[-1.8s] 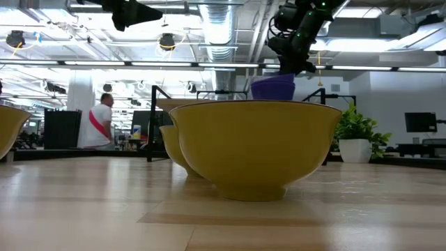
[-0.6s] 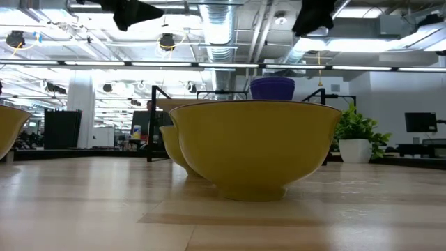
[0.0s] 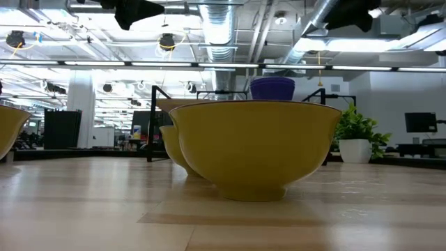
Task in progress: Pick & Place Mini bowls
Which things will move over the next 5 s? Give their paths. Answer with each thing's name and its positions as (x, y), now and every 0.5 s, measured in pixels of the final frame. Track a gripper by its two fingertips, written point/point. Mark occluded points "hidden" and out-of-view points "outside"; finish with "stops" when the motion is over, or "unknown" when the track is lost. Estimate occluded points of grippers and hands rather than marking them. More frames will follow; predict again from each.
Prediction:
robot's left gripper: (165, 8)/outside (165, 8)/outside (165, 8)/outside (165, 10)/outside (165, 10)/outside (165, 10)/outside (165, 12)/outside (175, 10)/outside (156, 39)/(152, 14) (143, 56)/(138, 30) (168, 76)/(169, 56)
robot's right gripper: (324, 24)/(325, 29) (334, 16)/(333, 24) (350, 14)/(347, 23) (351, 30)/(349, 38) (347, 40)/(344, 49) (348, 41)/(344, 49) (343, 43)/(341, 51) (342, 61)/(340, 68) (342, 54)/(340, 60) stops

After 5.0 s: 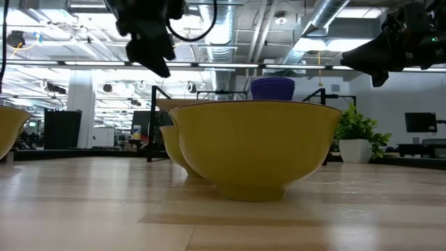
yellow mini bowl: (203, 149) (203, 149) (203, 149) (203, 149) (203, 149) (203, 149) (196, 149) (187, 138) (197, 60) (212, 9) (219, 5)
robot's left gripper: (168, 76)/(169, 56) (177, 109)/(187, 96) (174, 131)/(184, 121) (175, 135)/(186, 127) (174, 143)/(184, 135) (174, 146)/(183, 140) (176, 146)/(181, 142) (179, 133)/(179, 133) (187, 70)/(187, 69) (200, 13)/(200, 12) (208, 5)/(209, 4)

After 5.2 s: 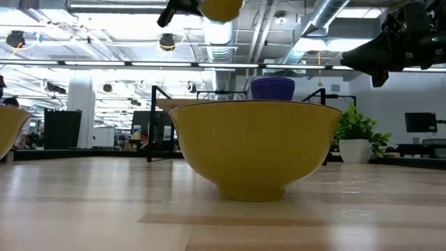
yellow mini bowl: (221, 7) (214, 45) (211, 74) (209, 84) (209, 90) stops
robot's left gripper: (209, 17)/(209, 16) (207, 54)/(207, 54) (197, 78)/(197, 78) (197, 87)/(198, 87) (196, 97)/(196, 96) (194, 98)/(196, 97) (192, 99)/(198, 96) (187, 77)/(197, 70) (177, 44)/(185, 31) (148, 5)/outside outside

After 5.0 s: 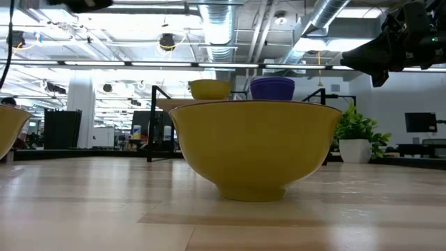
yellow mini bowl: (4, 132) (4, 132) (4, 132) (4, 132) (4, 132) (4, 132) (10, 135) (12, 133) (24, 92) (106, 45) (174, 25)
robot's left gripper: outside outside outside outside outside outside outside outside outside (77, 20)/(76, 19) (172, 8)/(172, 7)

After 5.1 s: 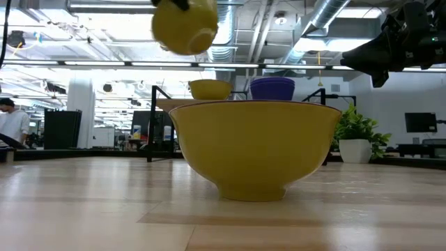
yellow mini bowl: (185, 22) (204, 22) (215, 29) (217, 45) (218, 59) (215, 66) (213, 70) (212, 73) (212, 76) stops
robot's left gripper: (185, 6)/(185, 6) (217, 14)/(217, 14) (220, 17)/(221, 17) (214, 39)/(214, 39) (222, 60)/(222, 60) (213, 66)/(213, 66) (209, 72)/(209, 72) (205, 80)/(205, 80) stops

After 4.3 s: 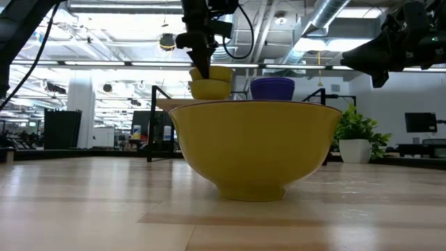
robot's left gripper: (207, 78)/(207, 79) (207, 79)/(207, 79) (208, 78)/(207, 79) (209, 77)/(207, 78) (212, 61)/(209, 62) (217, 67)/(216, 69) (217, 62)/(215, 64) (209, 51)/(209, 53) (200, 62)/(200, 63) (198, 68)/(199, 68) (198, 69)/(199, 68)

